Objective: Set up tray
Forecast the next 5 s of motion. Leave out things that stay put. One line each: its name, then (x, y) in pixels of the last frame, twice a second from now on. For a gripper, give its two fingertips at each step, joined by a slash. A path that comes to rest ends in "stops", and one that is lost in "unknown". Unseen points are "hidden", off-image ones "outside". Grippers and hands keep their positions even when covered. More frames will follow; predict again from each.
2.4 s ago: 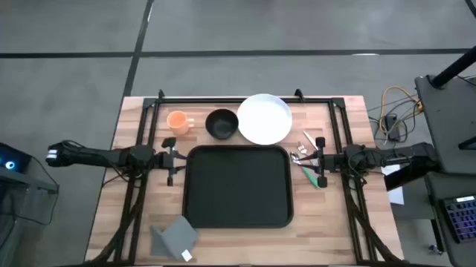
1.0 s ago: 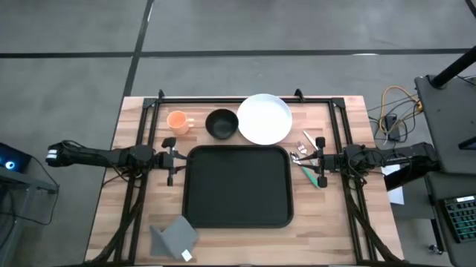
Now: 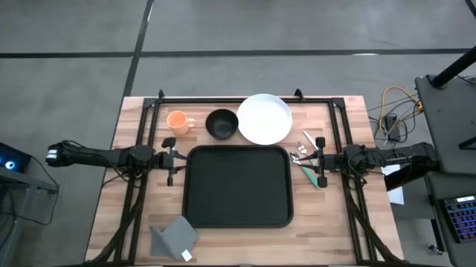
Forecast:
robot's left gripper: (193, 161)/(193, 165) (193, 161)/(193, 165) (193, 161)/(193, 165) (194, 159)/(194, 163) (187, 139)/(188, 144) (181, 109)/(184, 113) (175, 115)/(179, 117) (175, 119)/(179, 121) (176, 122)/(180, 124) (181, 124)/(185, 126) (182, 123)/(185, 126)

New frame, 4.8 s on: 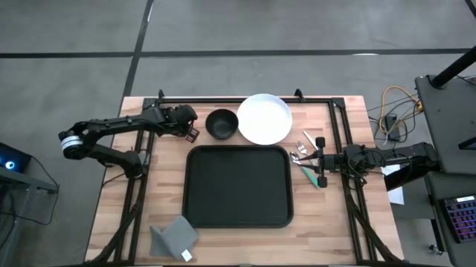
orange mug: hidden hidden hidden hidden hidden (186, 125) (191, 140) (195, 151) (198, 154) stops
robot's left gripper: (182, 123)/(185, 126) (182, 125)/(185, 127) (183, 124)/(185, 127) (183, 126)/(184, 127) (185, 125)/(185, 125) (190, 129)/(190, 129) (195, 144)/(195, 144) (196, 154)/(196, 154) (200, 158)/(200, 158) stops

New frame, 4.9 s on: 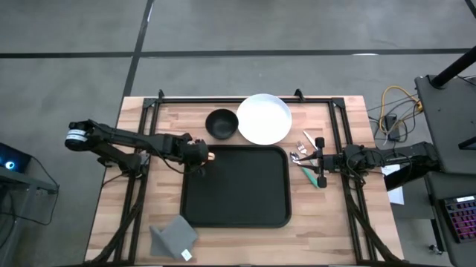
robot's left gripper: (201, 158)/(201, 158) (201, 158)/(201, 158) (201, 158)/(201, 158) (201, 158)/(201, 158) (202, 158)/(202, 158) (202, 157)/(202, 157) (199, 152)/(203, 159) (201, 147)/(203, 162) (213, 146)/(215, 163) (204, 156)/(201, 174) (195, 155)/(192, 172)

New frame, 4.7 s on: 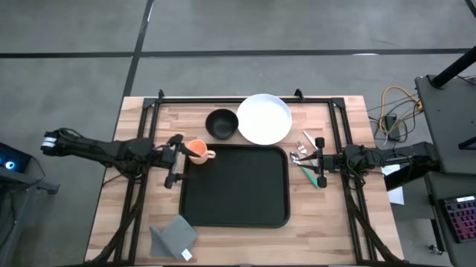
robot's left gripper: (198, 155)/(195, 172) (190, 152)/(187, 169) (180, 150)/(176, 167) (185, 154)/(182, 172) (189, 158)/(186, 175) (190, 160)/(187, 176) (192, 162)/(189, 178) (190, 158)/(188, 175) stops

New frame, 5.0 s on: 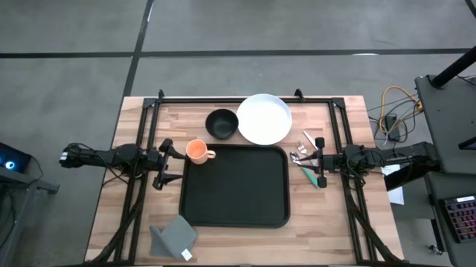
robot's right gripper: (297, 165)/(297, 161) (297, 165)/(297, 161) (297, 165)/(297, 161) (297, 165)/(297, 161) (297, 165)/(297, 161) (299, 162)/(299, 158) (303, 157)/(303, 154) (304, 152)/(304, 148) (299, 142)/(300, 139) (297, 125)/(298, 122) (290, 118)/(290, 115)

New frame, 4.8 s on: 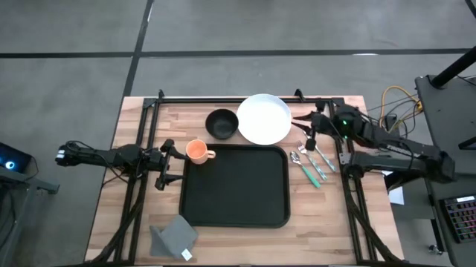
white plate: (264, 119) (264, 119) (264, 119) (264, 119) (264, 119) (264, 119) (264, 119) (264, 119) (268, 115) (275, 108) (271, 110)
robot's right gripper: (291, 122)/(292, 119) (289, 117)/(290, 114) (288, 121)/(288, 116) (287, 130)/(286, 122) (286, 137)/(285, 129) (286, 141)/(284, 134) (283, 142)/(280, 135) (282, 142)/(280, 135) (281, 136)/(281, 135) (280, 131)/(280, 131) (277, 132)/(277, 132)

